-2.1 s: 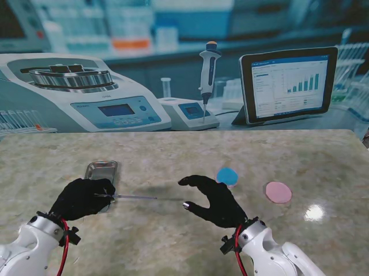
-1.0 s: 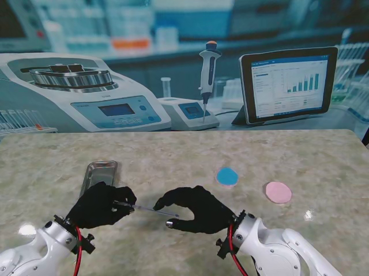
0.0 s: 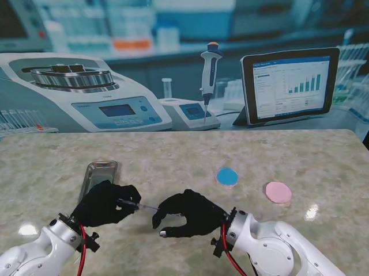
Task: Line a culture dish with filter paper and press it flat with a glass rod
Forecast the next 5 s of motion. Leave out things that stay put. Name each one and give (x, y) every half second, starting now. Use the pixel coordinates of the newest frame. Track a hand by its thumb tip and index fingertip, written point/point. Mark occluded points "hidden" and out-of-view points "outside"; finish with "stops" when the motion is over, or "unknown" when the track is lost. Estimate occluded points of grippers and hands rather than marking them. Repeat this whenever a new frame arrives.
glass rod: (151, 208) (152, 206) (152, 206) (152, 206) (154, 206) (157, 205) (177, 196) (211, 180) (231, 173) (240, 175) (241, 180)
left hand: (137, 208)/(139, 202) (140, 206)/(141, 201) (140, 206)/(141, 201) (142, 207)/(143, 201) (143, 207)/(146, 196) (145, 209)/(151, 182) (139, 202)/(142, 172) (142, 212)/(144, 182) (145, 222)/(147, 191) (146, 228)/(148, 197) (146, 229)/(148, 198)
right hand: (160, 233)/(154, 227) (155, 232)/(156, 229) (153, 227)/(160, 225) (151, 224)/(158, 221) (151, 220)/(159, 217) (152, 217)/(161, 214) (171, 205)/(178, 204) (201, 185)/(208, 185) (220, 175)/(228, 175) (230, 175)/(238, 176) (231, 183)/(240, 182)

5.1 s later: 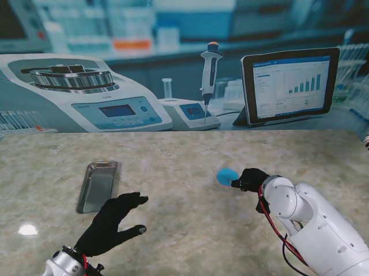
robot's right hand: (241, 182) (248, 183) (239, 178) (244, 181) (242, 183) (242, 187) (245, 184) (240, 181) (233, 182) (238, 182) (233, 186)

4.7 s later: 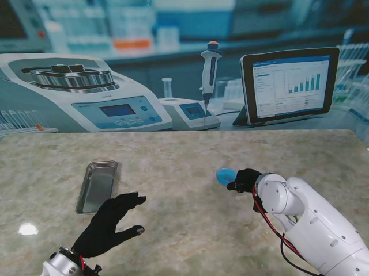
robot's right hand: (237, 184) (234, 185) (242, 187) (237, 186) (237, 182) (231, 182) (237, 182) (245, 181) (240, 186) stops

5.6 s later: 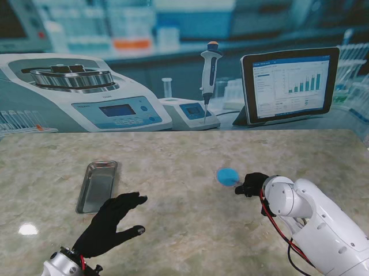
glass rod: (244, 185) (240, 182) (233, 182) (207, 196) (182, 211) (169, 217) (162, 219) (157, 220) (153, 220) stops
left hand: (145, 230)/(147, 198) (144, 229)/(147, 197) (144, 228)/(147, 196) (146, 230)/(152, 197) (151, 232)/(159, 197) (153, 230)/(160, 201) (155, 227)/(155, 214) (153, 227)/(151, 220) (149, 225)/(147, 218) stops
right hand: (235, 190)/(244, 188) (230, 188)/(239, 186) (221, 188)/(230, 186) (198, 204)/(206, 202) (175, 222)/(183, 220) (163, 229)/(171, 226) (155, 230)/(163, 227) (149, 231)/(157, 229) (144, 231)/(154, 229) (142, 233)/(152, 230) (142, 234)/(155, 235)

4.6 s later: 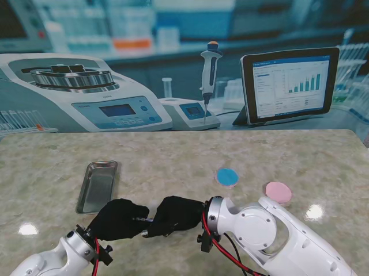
glass rod: (151, 220) (150, 219) (150, 218) (149, 217) (148, 215) (146, 214) (143, 211) (134, 206) (114, 195) (94, 194) (78, 199)
left hand: (148, 225)/(146, 217) (148, 224)/(146, 215) (148, 222)/(146, 214) (149, 221)/(145, 213) (150, 219)/(144, 212) (148, 218)/(141, 211) (143, 215)/(137, 208) (134, 209)/(127, 202) (114, 199)/(107, 193) (94, 198)/(87, 192) (81, 202)/(74, 196)
right hand: (142, 233)/(151, 231) (143, 234)/(157, 237) (144, 235)/(161, 241) (148, 234)/(159, 240) (154, 231)/(160, 234) (166, 224)/(164, 220) (184, 204)/(177, 190) (200, 191)/(198, 173) (202, 191)/(201, 171) stops

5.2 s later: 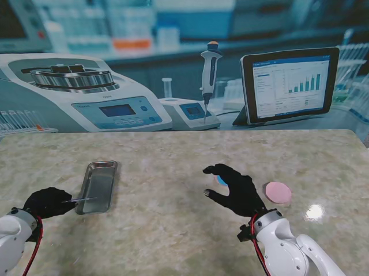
glass rod: (73, 201) (75, 204) (78, 204) (78, 205) stops
left hand: (77, 204)/(71, 198) (77, 208)/(69, 202) (81, 208)/(71, 202) (82, 209)/(71, 202) (83, 209)/(71, 202) (84, 208)/(72, 201) (82, 200)/(71, 191) (89, 190)/(84, 174) (113, 189)/(110, 164) (133, 192)/(127, 162) (139, 201)/(133, 171)
right hand: (204, 191)/(203, 171) (203, 193)/(202, 172) (203, 193)/(202, 172) (204, 192)/(202, 172) (204, 192)/(202, 172) (204, 191)/(202, 172) (204, 191)/(202, 172) (201, 191)/(200, 171) (194, 192)/(192, 169) (186, 197)/(185, 169) (184, 203)/(181, 175)

